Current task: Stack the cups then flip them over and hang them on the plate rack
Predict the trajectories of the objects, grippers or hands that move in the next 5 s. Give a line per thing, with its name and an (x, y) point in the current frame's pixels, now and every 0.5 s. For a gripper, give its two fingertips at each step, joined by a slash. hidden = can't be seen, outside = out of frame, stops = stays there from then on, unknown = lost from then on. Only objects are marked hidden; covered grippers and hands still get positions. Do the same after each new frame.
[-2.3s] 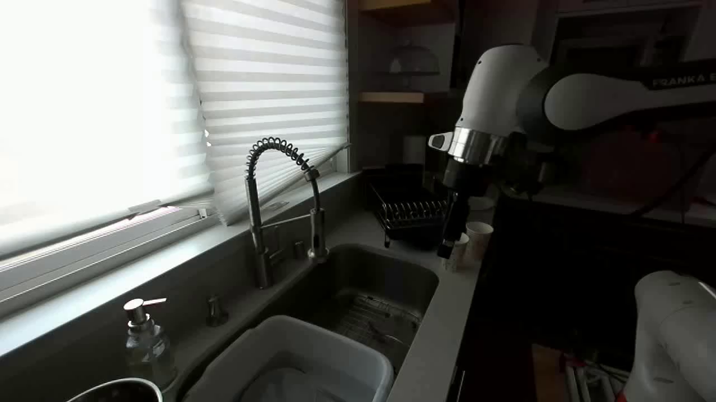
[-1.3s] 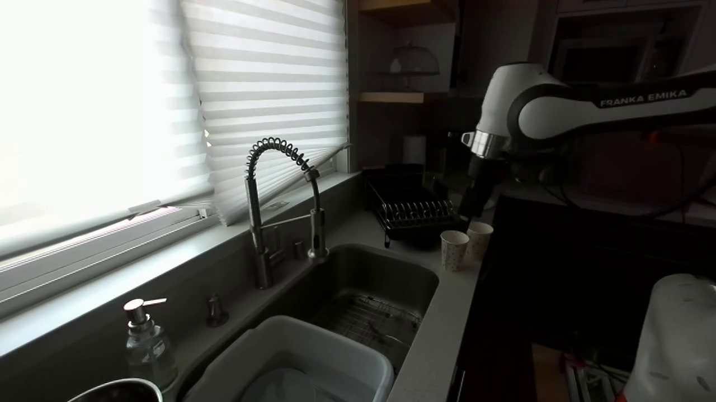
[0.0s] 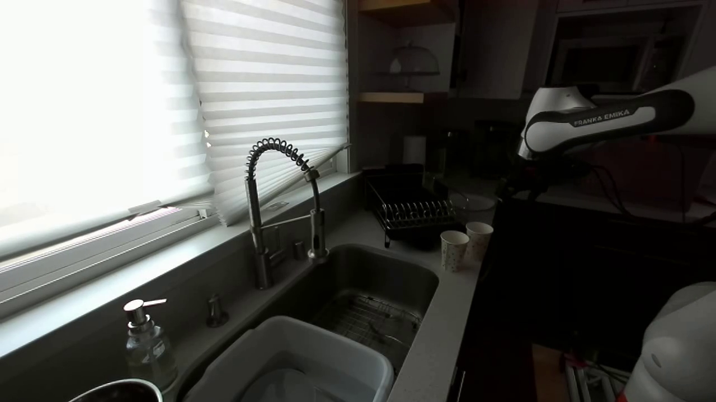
patterned paper cup: (478, 240) (478, 240) (478, 240) (478, 240) (478, 240) (478, 238) (479, 228) (475, 212) (466, 207) (460, 221) (459, 227)
gripper: (527, 204)/(503, 209) (544, 213)/(518, 218) (533, 218)/(507, 221) (518, 225)/(492, 226) (506, 231)/(484, 231) (496, 233)/(489, 233) (491, 222)/(490, 222) (491, 197)/(490, 197) (479, 196)/(478, 197) (473, 209)/(472, 209) (472, 214)/(472, 214)

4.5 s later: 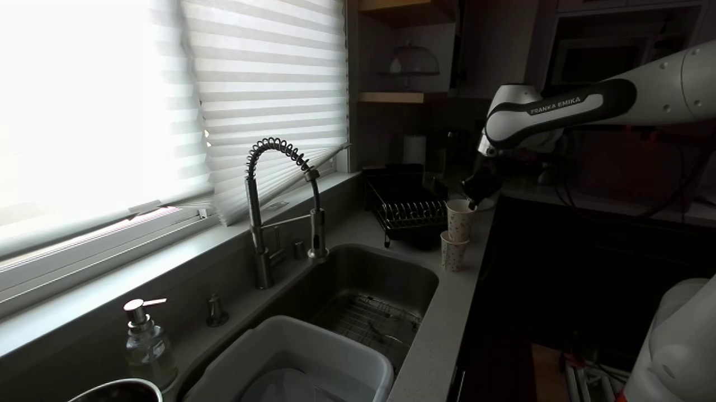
patterned paper cup: (460, 221) (459, 226) (458, 246) (458, 249) (458, 249) (463, 248) (469, 241) stops
patterned paper cup: (453, 250) (453, 250) (457, 252) (458, 252) (458, 252) (462, 252) (468, 245) stops
gripper: (473, 209)/(472, 209) (472, 213)/(471, 213) (478, 225)/(471, 225) (486, 227)/(466, 228) (494, 232)/(469, 234) (491, 241)/(476, 242) (483, 237)/(481, 237) (482, 221)/(481, 221) (480, 226)/(479, 226) (479, 226)/(477, 227) (484, 233)/(471, 241)

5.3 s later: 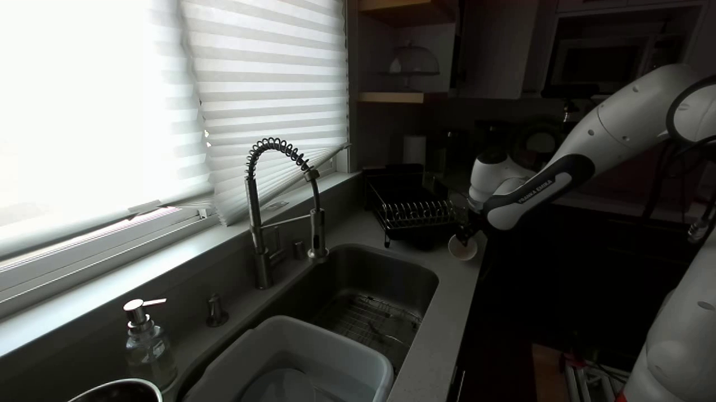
gripper: (485, 235)/(465, 245) (487, 244)/(464, 252) (486, 252)/(461, 255) (485, 233)/(459, 233) (493, 222)/(467, 220) (492, 221)/(466, 219) (491, 229)/(465, 227) (488, 237)/(463, 234) (483, 242)/(458, 238) (479, 246)/(455, 241) (474, 246)/(456, 242)

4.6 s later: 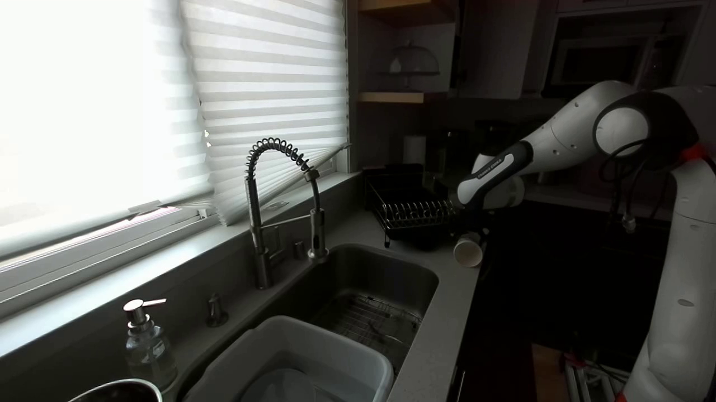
patterned paper cup: (469, 249) (468, 247) (475, 230) (483, 211) (485, 199) (483, 192) (480, 193) (477, 195) (474, 203) (471, 212) (469, 217)
patterned paper cup: (470, 248) (468, 246) (475, 229) (483, 210) (485, 198) (482, 190) (480, 191) (478, 193) (475, 201) (472, 209) (470, 214)
gripper: (478, 247)/(454, 242) (474, 245)/(457, 242) (479, 239)/(461, 235) (492, 208)/(473, 205) (497, 177)/(479, 175) (491, 178)/(474, 177) (490, 176)/(473, 175) (483, 178)/(466, 177) (478, 185)/(462, 185) (478, 190)/(458, 190) (481, 191)/(457, 189)

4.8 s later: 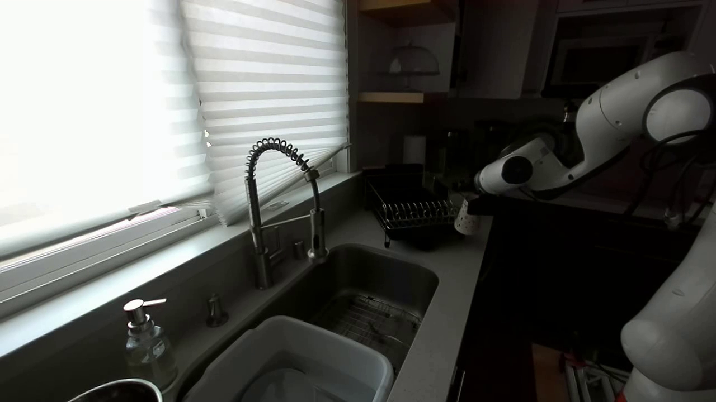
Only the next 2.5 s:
gripper: (480, 190)/(456, 190) (485, 198)/(462, 194) (477, 204)/(454, 196) (472, 192)/(448, 185) (490, 175)/(465, 169) (499, 175)/(472, 172)

